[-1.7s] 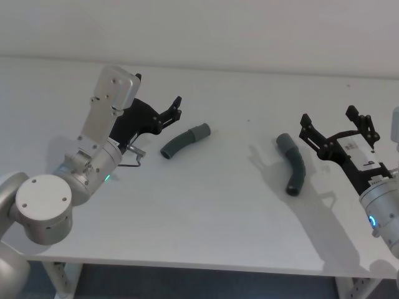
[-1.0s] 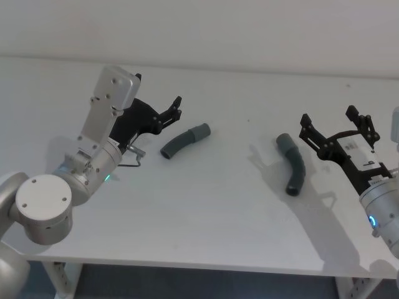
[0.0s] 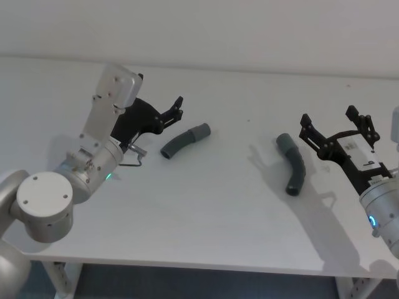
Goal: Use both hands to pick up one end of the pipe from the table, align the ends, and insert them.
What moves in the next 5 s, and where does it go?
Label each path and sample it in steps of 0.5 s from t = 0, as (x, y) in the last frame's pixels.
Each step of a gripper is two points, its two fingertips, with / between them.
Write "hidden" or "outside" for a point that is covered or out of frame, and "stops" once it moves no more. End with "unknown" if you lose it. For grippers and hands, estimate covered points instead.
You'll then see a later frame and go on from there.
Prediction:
robot's left gripper: (143, 77)/(181, 101) (157, 89)/(191, 114) (170, 103)/(195, 132) (174, 105)/(197, 132) (181, 109)/(203, 136) (181, 115)/(203, 141) (184, 118)/(206, 143) (188, 120)/(209, 144) (194, 126)/(207, 140) (196, 129)/(204, 137) (197, 129)/(204, 137)
robot's right gripper: (305, 116)/(348, 107) (305, 116)/(348, 107) (305, 116)/(348, 107) (305, 116)/(348, 107) (305, 116)/(348, 107) (305, 116)/(348, 107) (305, 116)/(348, 107) (305, 116)/(348, 107) (305, 116)/(348, 107) (305, 116)/(348, 107) (294, 132)/(336, 120)

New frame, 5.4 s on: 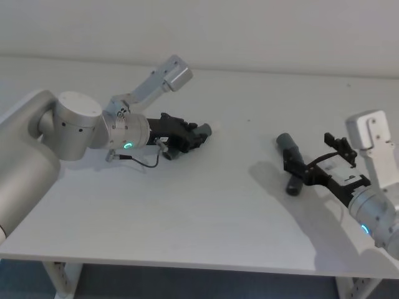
gray hose with white connector: (190, 139) (190, 139) (190, 139) (190, 139) (190, 139) (190, 139) (190, 139) (190, 137) (190, 128) (190, 118) (192, 112)
curved gray hose: (295, 164) (295, 164) (295, 164) (295, 164) (295, 164) (296, 163) (298, 162) (300, 160) (305, 149) (310, 138) (312, 134)
robot's left gripper: (197, 129)/(204, 137) (197, 129)/(204, 137) (197, 129)/(204, 137) (197, 129)/(204, 137) (197, 129)/(204, 137) (197, 129)/(204, 137) (197, 129)/(204, 137) (197, 129)/(204, 137) (193, 122)/(201, 131) (194, 106)/(201, 117) (202, 101)/(207, 112)
robot's right gripper: (285, 152)/(324, 136) (280, 160)/(317, 144) (279, 161)/(316, 147) (280, 162)/(317, 149) (282, 160)/(313, 150) (291, 158)/(305, 153) (293, 157)/(303, 154) (293, 157)/(303, 153) (298, 145)/(308, 142) (303, 129)/(313, 125) (303, 127)/(312, 122)

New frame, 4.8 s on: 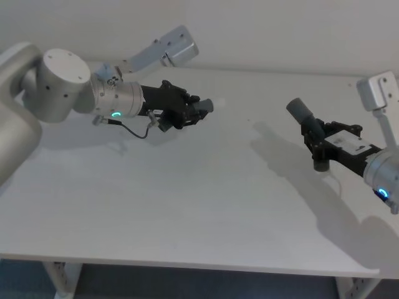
gray hose with white connector: (190, 113) (195, 110) (206, 109) (216, 109) (223, 110) (228, 110) (227, 112) (228, 113) (230, 113) (230, 112) (226, 111)
curved gray hose: (313, 132) (312, 136) (309, 143) (305, 149) (302, 150) (301, 150) (302, 149) (302, 147) stops
robot's left gripper: (199, 102)/(205, 113) (207, 100)/(211, 113) (220, 99)/(222, 112) (231, 100)/(232, 113) (238, 101)/(238, 115) (242, 101)/(243, 115) (241, 103)/(242, 117) (242, 105)/(242, 119) (245, 104)/(245, 118) (244, 103)/(245, 117) (239, 102)/(239, 116)
robot's right gripper: (303, 127)/(313, 122) (300, 132)/(308, 125) (297, 141)/(304, 133) (292, 146)/(299, 138) (289, 147)/(296, 139) (288, 147)/(295, 139) (289, 146)/(296, 138) (289, 144)/(296, 136) stops

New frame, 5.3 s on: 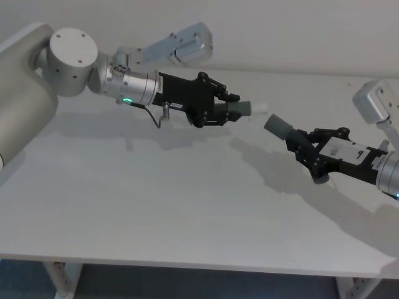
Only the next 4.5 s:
gray hose with white connector: (225, 110) (227, 110) (228, 110) (230, 110) (232, 112) (233, 113) (234, 115) (235, 118) stops
curved gray hose: (302, 145) (301, 143) (301, 141) (302, 138) (303, 135) (304, 135) (305, 137) stops
robot's left gripper: (239, 102)/(240, 116) (241, 101)/(241, 115) (242, 101)/(242, 115) (244, 102)/(245, 116) (245, 103)/(245, 117) (246, 105)/(246, 119) (251, 108)/(250, 123) (255, 111)/(253, 126) stops
robot's right gripper: (288, 142)/(296, 134) (288, 140)/(295, 132) (288, 138)/(295, 130) (289, 135)/(296, 127) (290, 131)/(298, 123) (291, 131)/(298, 123) (291, 133)/(297, 124) stops

